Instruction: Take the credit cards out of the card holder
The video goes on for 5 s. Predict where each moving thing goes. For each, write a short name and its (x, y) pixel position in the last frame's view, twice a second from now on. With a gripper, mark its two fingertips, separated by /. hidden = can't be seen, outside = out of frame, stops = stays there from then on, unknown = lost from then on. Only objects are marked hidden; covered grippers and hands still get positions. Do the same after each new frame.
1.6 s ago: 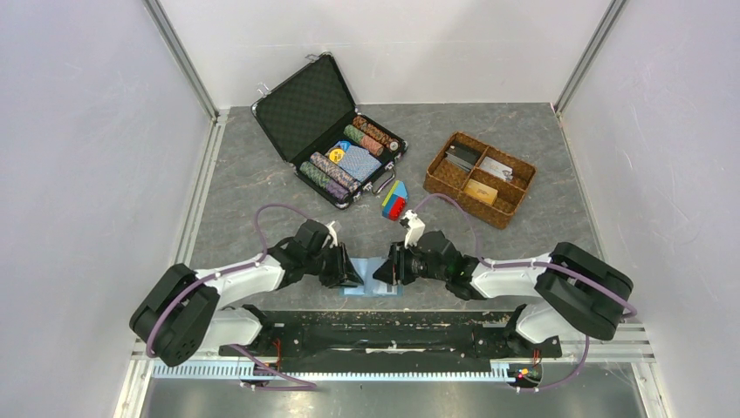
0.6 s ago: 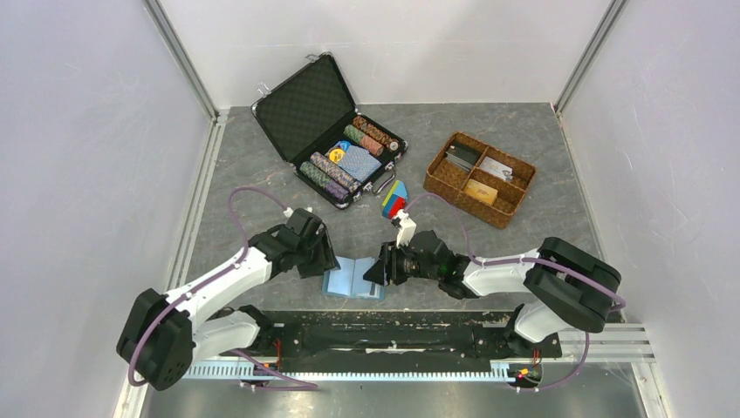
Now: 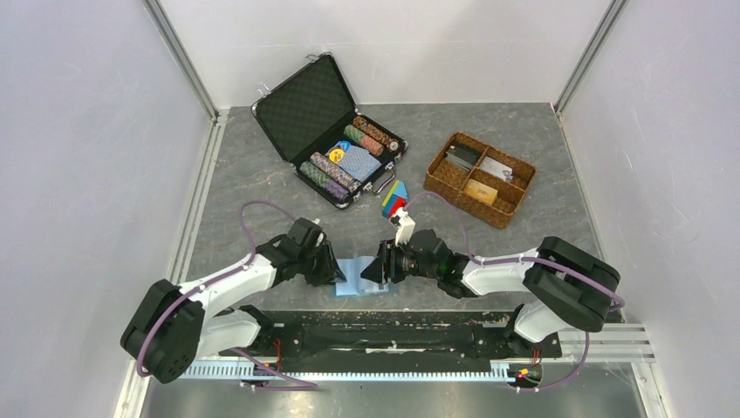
robot's left gripper: (338, 281)/(345, 279) (348, 282)/(354, 280) (337, 278)/(351, 273) (336, 268)/(350, 263) (342, 267)/(353, 263) (354, 261)/(361, 258) (356, 272)/(361, 270) (357, 277)/(361, 276) stops
robot's right gripper: (361, 274)/(370, 271) (359, 274)/(368, 271) (356, 275)/(365, 272) (351, 276)/(357, 272) (359, 278)/(365, 275) (364, 277)/(369, 276) (374, 271)/(381, 268) (386, 267)/(396, 264) (386, 270)/(394, 267) stops

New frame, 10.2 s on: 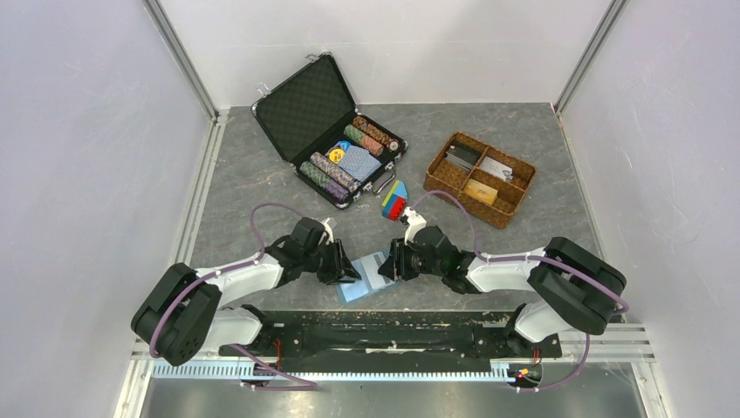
robot's left gripper: (354, 279)/(360, 277) (354, 280)/(359, 278) (354, 280)/(359, 278) (351, 281)/(358, 279) (339, 270)/(350, 266) (324, 281)/(334, 278) (334, 283)/(340, 282) (340, 282)/(345, 280) (346, 280)/(350, 278) (344, 276)/(350, 274) (357, 273)/(359, 272)

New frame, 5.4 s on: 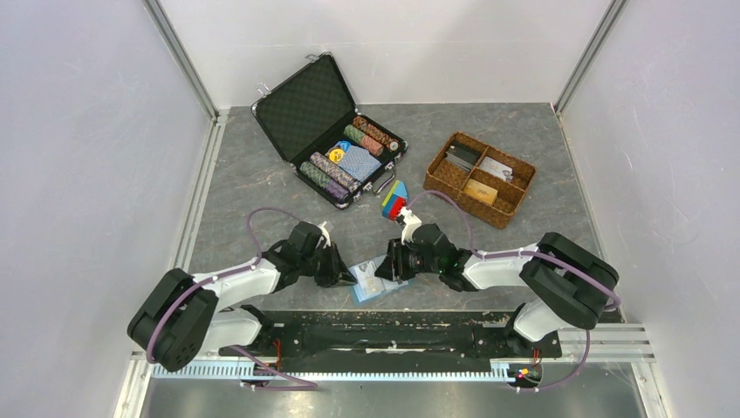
white credit card: (371, 278) (371, 278) (370, 278) (370, 278) (370, 278) (372, 278) (381, 277) (389, 276) stops
robot's left gripper: (354, 281)/(356, 281) (355, 282)/(356, 281) (353, 282)/(354, 282) (354, 282)/(355, 282) (355, 282)/(356, 281) (356, 281)/(357, 281) (357, 281)/(358, 280) (356, 280)/(358, 279) (346, 269)/(354, 267) (367, 271)/(372, 269) (381, 273)/(382, 273)
robot's right gripper: (376, 273)/(382, 271) (375, 273)/(381, 271) (375, 274)/(382, 272) (372, 276)/(379, 275) (375, 276)/(379, 275) (380, 275)/(380, 275) (388, 273)/(388, 273) (398, 272)/(398, 272) (402, 273)/(402, 273) stops

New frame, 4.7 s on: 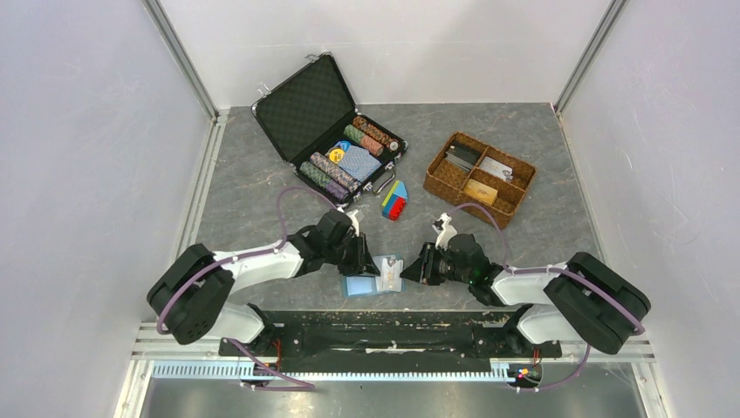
white credit card: (391, 275) (394, 274) (396, 269) (398, 261) (397, 261) (395, 266) (393, 280) (393, 291) (393, 292) (393, 292) (396, 280)
robot's left gripper: (376, 273)/(379, 272) (384, 275)/(386, 275) (389, 278)/(391, 277) (382, 258)/(395, 257) (396, 262)/(397, 262) (394, 267)/(394, 267) (389, 288)/(389, 288) (387, 296)/(387, 296) stops
robot's right gripper: (401, 274)/(405, 274) (399, 275)/(404, 275) (401, 274)/(401, 274) (400, 262)/(400, 262) (402, 255)/(402, 255) (410, 254)/(413, 250) (410, 256)/(412, 252) (401, 271)/(401, 267) (397, 272)/(397, 267) (396, 278)/(396, 272) (396, 277)/(396, 277)

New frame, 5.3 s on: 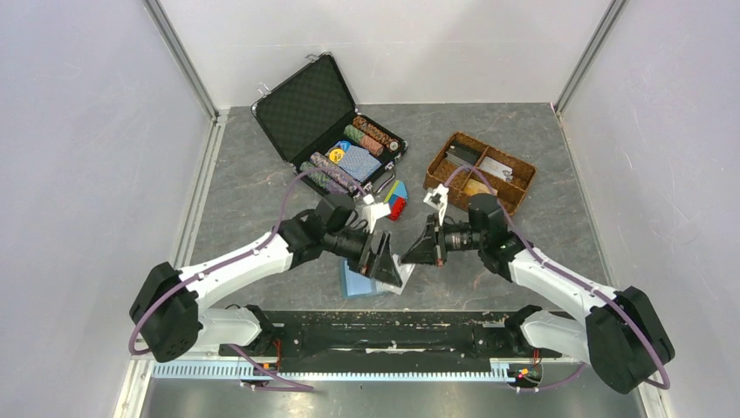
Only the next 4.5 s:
white credit card: (398, 274) (443, 198) (493, 167) stops
robot's left gripper: (385, 277)/(401, 283) (352, 229)/(380, 237) (333, 225)/(363, 235) (335, 227)/(364, 238) stops
robot's right gripper: (402, 259)/(402, 259) (452, 186)/(452, 186) (511, 160)/(511, 160) (516, 163)/(516, 163) (515, 163)/(515, 163) (513, 164)/(513, 164) (509, 161)/(509, 161) (509, 156)/(510, 158) (510, 155)/(512, 161) (510, 158)/(515, 167)

